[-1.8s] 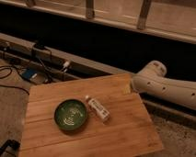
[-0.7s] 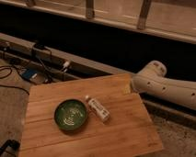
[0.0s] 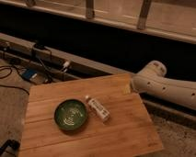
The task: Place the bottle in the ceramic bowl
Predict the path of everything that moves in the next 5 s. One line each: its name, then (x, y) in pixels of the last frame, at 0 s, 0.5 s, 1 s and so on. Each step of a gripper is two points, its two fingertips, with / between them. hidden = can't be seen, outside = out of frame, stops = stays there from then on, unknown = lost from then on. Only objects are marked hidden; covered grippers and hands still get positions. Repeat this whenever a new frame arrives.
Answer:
robot's right gripper: (122, 92)/(142, 85) (122, 91)/(142, 85) (111, 87)/(129, 77) (101, 95)/(117, 80) (97, 105)/(112, 89) (97, 105)/(111, 89) (87, 105)/(98, 87) (92, 106)/(102, 89) (94, 110)/(104, 94) (93, 113)/(103, 96) (93, 114)/(102, 97)

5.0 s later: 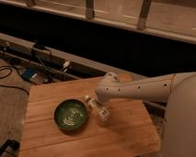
clear plastic bottle with white label: (98, 110) (98, 110) (99, 108) (100, 107) (103, 98) (91, 98) (75, 103) (65, 106) (63, 109) stops
robot's right gripper: (93, 114)/(102, 97) (94, 116)/(102, 101) (96, 114)/(99, 109) (101, 108)/(101, 107) (104, 99)/(104, 98) (95, 100)/(95, 99) (79, 102)/(79, 101) (67, 111)/(67, 109) (66, 112)/(66, 110) (66, 112)/(66, 110) (66, 114)/(67, 109)

